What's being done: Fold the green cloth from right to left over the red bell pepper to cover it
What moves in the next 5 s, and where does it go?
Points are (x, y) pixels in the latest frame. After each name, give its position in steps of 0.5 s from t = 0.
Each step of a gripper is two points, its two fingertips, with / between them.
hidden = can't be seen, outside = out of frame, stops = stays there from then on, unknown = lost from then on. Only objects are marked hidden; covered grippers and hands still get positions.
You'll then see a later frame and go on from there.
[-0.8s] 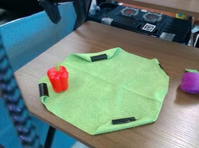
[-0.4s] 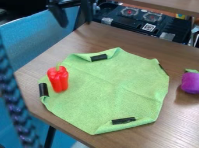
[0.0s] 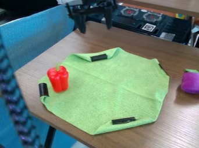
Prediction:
black robot gripper: (83, 33)/(109, 29) (116, 44)/(139, 36) (143, 56)/(164, 48) (155, 64)/(176, 58) (157, 66)/(173, 63) (159, 69)/(170, 67) (161, 70)/(167, 68) (158, 74)/(169, 72) (155, 71)/(166, 69) (154, 65)/(161, 63) (143, 59)/(148, 57)

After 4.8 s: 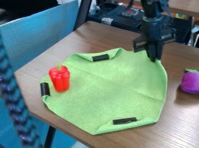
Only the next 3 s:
green cloth: (108, 88) (100, 87) (92, 87) (85, 86) (75, 89) (63, 93) (63, 96)
black robot gripper: (154, 62)/(159, 60) (127, 54)/(132, 52) (100, 46)/(106, 44) (73, 38)/(80, 35) (49, 43)/(56, 41) (26, 51)/(34, 49) (21, 52)/(40, 47)

